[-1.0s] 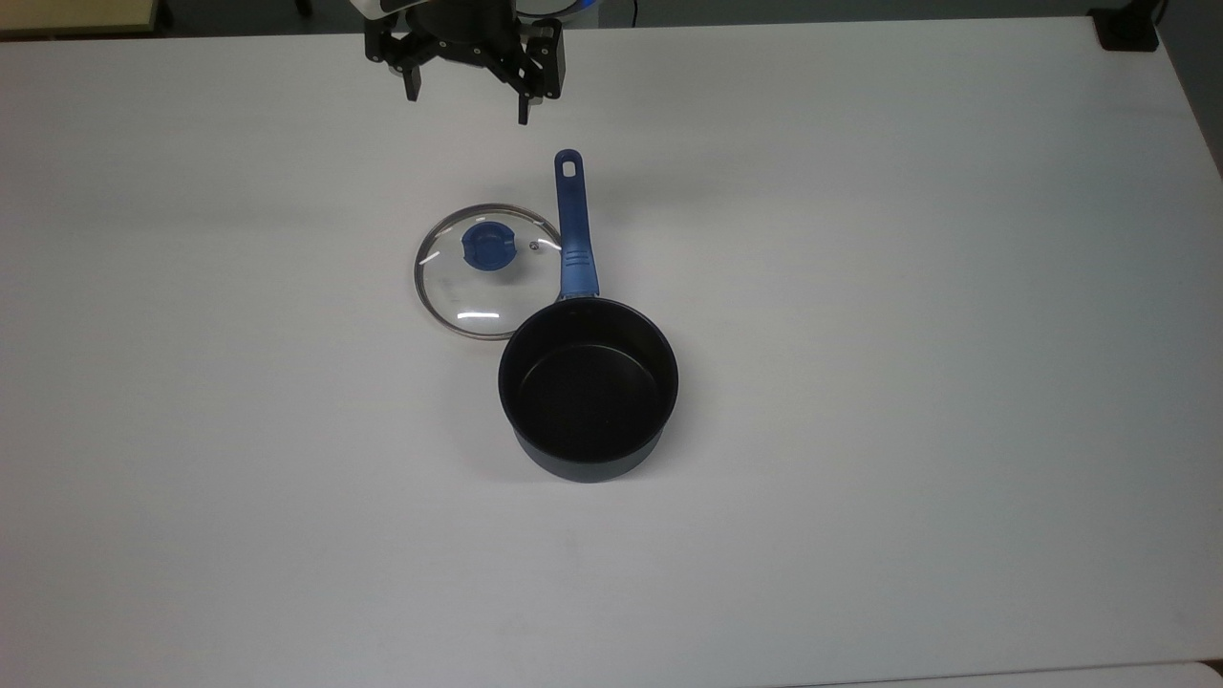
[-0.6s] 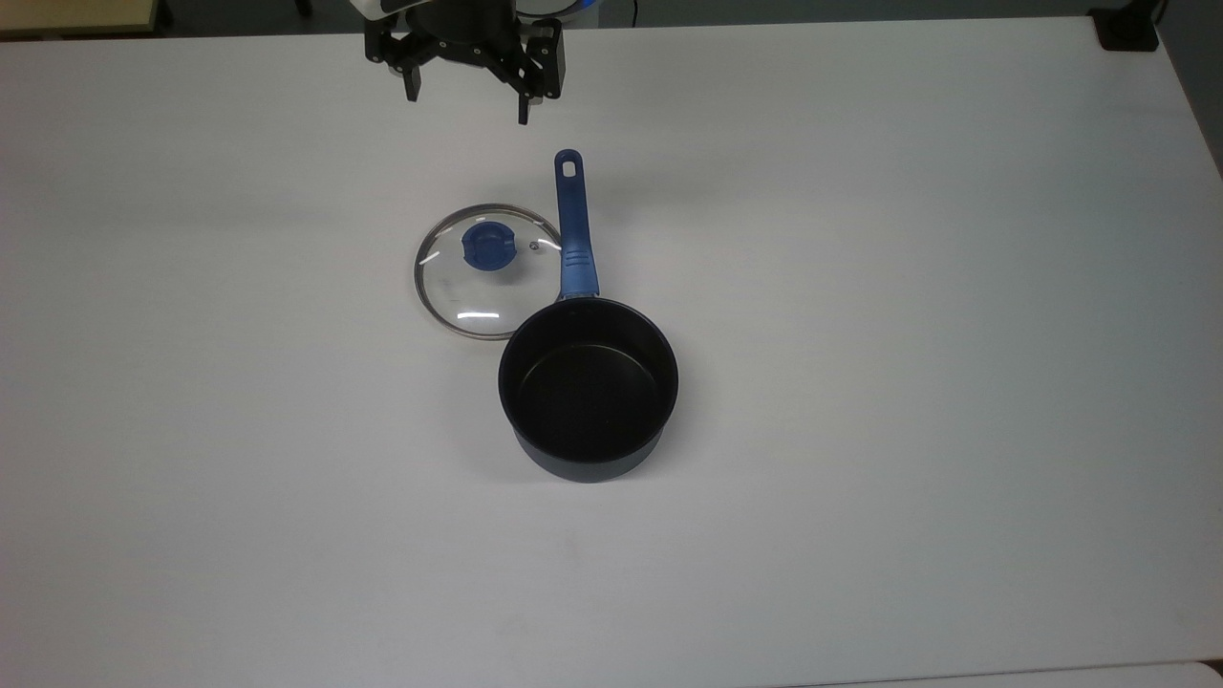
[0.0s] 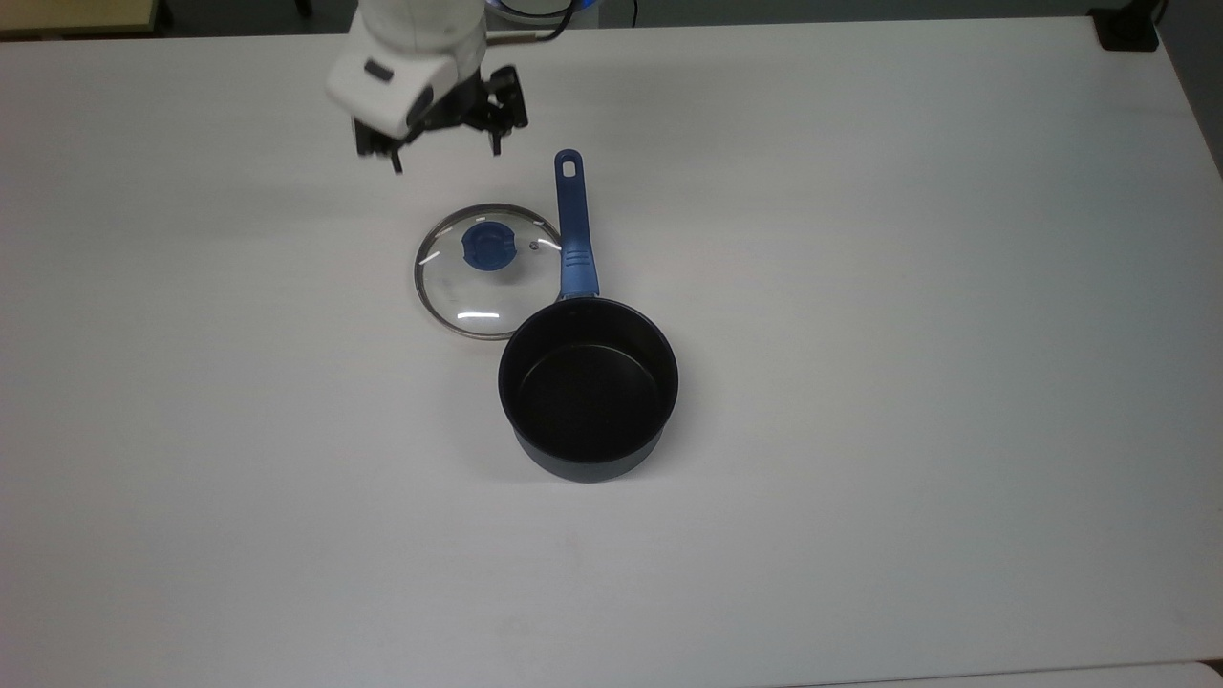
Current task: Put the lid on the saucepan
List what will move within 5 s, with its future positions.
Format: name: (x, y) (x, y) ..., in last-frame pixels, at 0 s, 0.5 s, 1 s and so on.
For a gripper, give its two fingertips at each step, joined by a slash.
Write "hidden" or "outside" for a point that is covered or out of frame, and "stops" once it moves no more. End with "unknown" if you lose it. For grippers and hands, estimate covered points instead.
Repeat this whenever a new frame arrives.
glass lid with blue knob: (491, 269) (491, 269) (491, 270) (487, 271) (487, 271) (481, 271) (479, 269) (460, 263) (475, 303) (569, 355) (587, 372)
black two-finger gripper: (399, 172)/(497, 155) (427, 242)/(509, 213) (448, 255)/(523, 233) (455, 264)/(520, 247) (457, 272)/(521, 258) (454, 274)/(515, 262) (447, 269)/(514, 256) (432, 260)/(492, 250) (443, 294)/(510, 285) (539, 337)/(606, 326) (551, 356)/(632, 347)

